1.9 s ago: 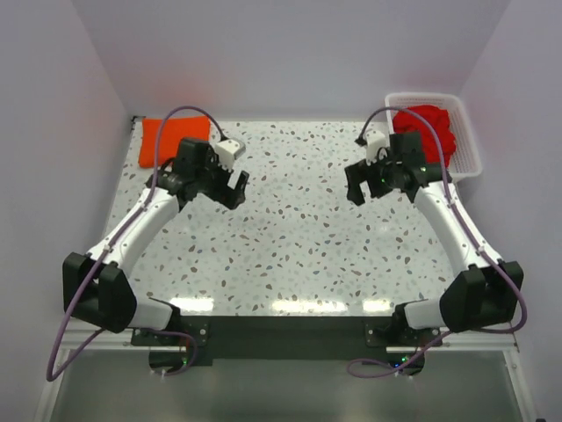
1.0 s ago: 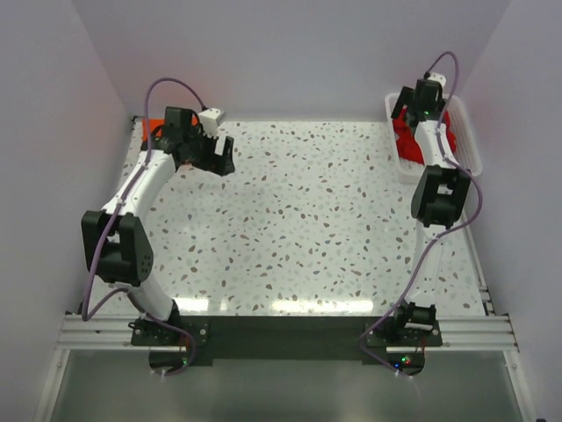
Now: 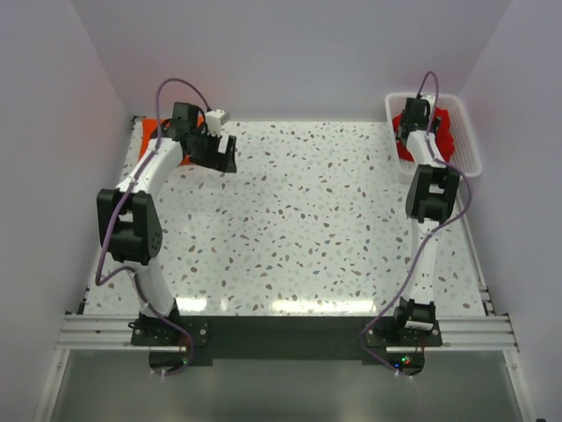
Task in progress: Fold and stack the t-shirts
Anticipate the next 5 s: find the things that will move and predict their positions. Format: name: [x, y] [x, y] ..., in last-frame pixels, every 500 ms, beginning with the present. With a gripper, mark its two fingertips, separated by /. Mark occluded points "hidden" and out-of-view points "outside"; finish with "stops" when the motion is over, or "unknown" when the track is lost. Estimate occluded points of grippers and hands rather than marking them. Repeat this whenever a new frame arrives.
red t-shirt: [425, 135] [420, 135] [401, 93] [339, 142] [274, 214] [274, 214] [271, 214] [264, 210] stops
robot's left gripper: [213, 164]/[236, 170] [212, 164]/[235, 171] [205, 162]/[228, 168] [195, 154]/[220, 163] [203, 172]/[224, 186] [229, 214]/[240, 232] [219, 227]/[223, 235] [190, 188]/[197, 192] [243, 217]/[247, 227] [265, 237]/[269, 247] [268, 242]/[268, 242]
robot's right gripper: [410, 138]/[429, 142] [418, 135]/[419, 135] [423, 64]/[425, 65] [342, 79]/[345, 78] [359, 168]/[379, 160] [344, 208]/[359, 197] [348, 200]/[348, 200] [353, 191]/[353, 191] [349, 188]/[349, 188] stops

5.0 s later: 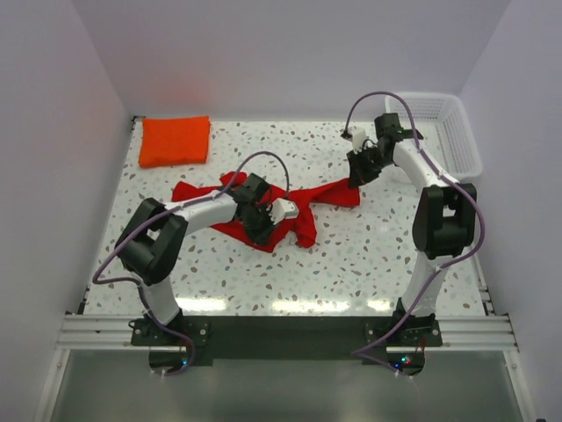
red t-shirt: [261, 209] [261, 210] [261, 210] [261, 212] [261, 213] [257, 213] [256, 212] [253, 206] [254, 194] [248, 151] [301, 140]
robot's left gripper: [265, 244]/[265, 244] [226, 246]/[227, 251] [259, 244]/[266, 258] [267, 245]/[272, 252] [227, 236]/[227, 236] [223, 221]/[223, 221] [221, 222]/[221, 222] [218, 221]/[218, 221] [200, 166]/[200, 166] [155, 96]/[155, 96] [123, 76]/[123, 76]
robot's right gripper: [350, 187]/[350, 187] [339, 194]/[339, 194] [337, 190]/[338, 190] [337, 189]/[337, 189] [315, 201]/[318, 198] [335, 210]/[344, 197] [335, 232]/[338, 214] [331, 225]/[332, 217] [343, 174]/[343, 174] [374, 91]/[374, 91] [429, 30]/[429, 30]

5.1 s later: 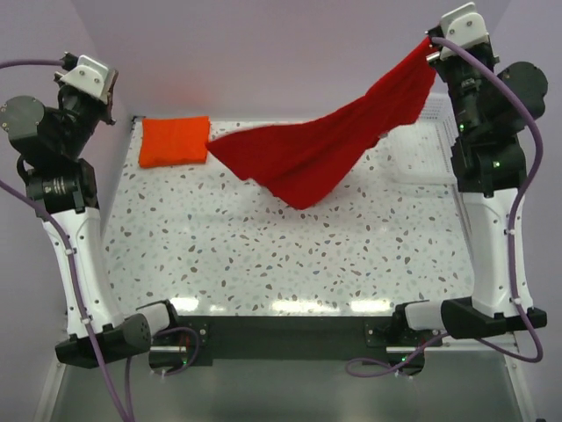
red t-shirt: [325, 141] [404, 173] [394, 165] [315, 162] [286, 223] [287, 222] [288, 221] [289, 221] [289, 221] [293, 212] [285, 181]
robot's left gripper: [115, 70]/[115, 70] [211, 141]/[218, 151] [264, 190]/[269, 202] [223, 179]/[231, 190] [238, 237]/[241, 249] [247, 262]/[248, 271] [257, 276]/[263, 279] [244, 272]/[254, 274] [255, 280]/[263, 282] [257, 252]/[257, 252] [193, 152]/[193, 152]
robot's right gripper: [457, 17]/[457, 17] [417, 78]/[417, 78] [376, 67]/[376, 67] [326, 37]/[326, 37] [344, 155]/[344, 155] [357, 145]/[357, 145] [355, 141]/[355, 141] [354, 136]/[354, 136] [354, 136]/[354, 136] [362, 137]/[362, 137] [382, 123]/[382, 123]

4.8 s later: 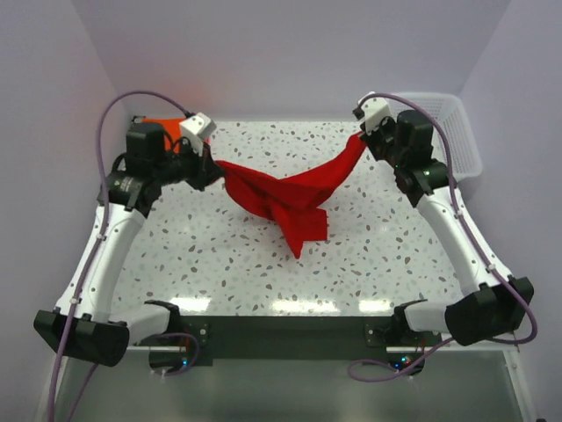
red t-shirt: [292, 193] [274, 162] [260, 114] [252, 48] [265, 96] [268, 143] [267, 173] [273, 194] [273, 194] [274, 196] [273, 210]
robot's left gripper: [226, 172]/[226, 172] [172, 113]/[172, 113] [172, 37]/[172, 37] outside [193, 112]/[193, 112] [196, 138]/[196, 138] [190, 249]/[190, 255] [193, 211]/[198, 222] [197, 198]/[203, 202] [192, 213]/[196, 215] [178, 235]/[182, 238]
robot's right gripper: [370, 133]/[370, 133] [398, 83]/[398, 83] [375, 19]/[375, 19] outside [381, 98]/[381, 98] [384, 109]/[384, 109] [373, 242]/[366, 207] [339, 196]/[343, 184] [332, 173]/[332, 172] [352, 182]/[352, 182] [372, 222]/[372, 222]

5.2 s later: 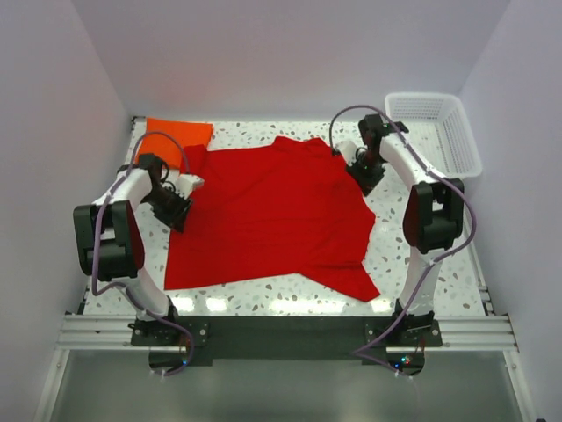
robot's left gripper: [177, 227]/[183, 231] [183, 193]/[190, 197] [225, 197]/[229, 204] [311, 255]/[307, 268] [332, 282]/[328, 294] [340, 271]/[337, 284] [342, 271]/[341, 276] [332, 288]/[332, 288] [303, 294]/[297, 301] [240, 222]/[241, 231] [211, 242]/[213, 250]
robot's right gripper: [366, 195]/[366, 195] [350, 172]/[351, 172] [357, 167]/[357, 167] [363, 179]/[365, 177] [362, 228]/[363, 228] [366, 231]/[367, 230] [366, 230]/[367, 230] [368, 226]/[369, 225] [370, 225]/[370, 225] [380, 243]/[380, 242] [380, 228]/[381, 227]

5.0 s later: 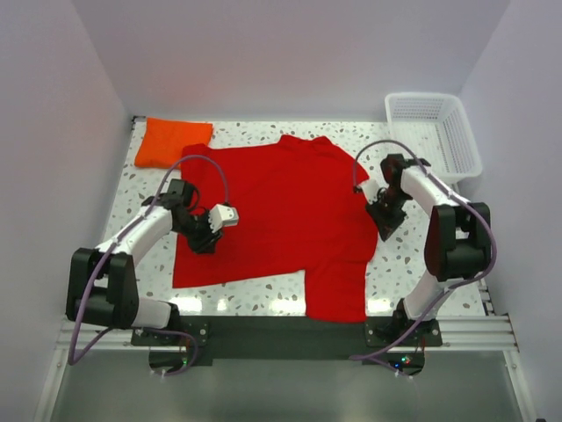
red t-shirt: [277, 218] [278, 218] [284, 232] stops
robot's left gripper: [212, 244]/[215, 252] [198, 223]/[203, 229] [194, 247]/[197, 252] [204, 216]/[208, 223] [212, 206]/[217, 211] stops
robot's right gripper: [383, 240]/[384, 239] [355, 216]/[356, 215] [368, 242]/[369, 242] [349, 179]/[358, 174] [330, 153]/[342, 151] [330, 162]/[339, 160] [336, 157]/[336, 157] [349, 144]/[349, 144] [348, 158]/[359, 153] [320, 142]/[329, 138] [319, 149]/[319, 149]

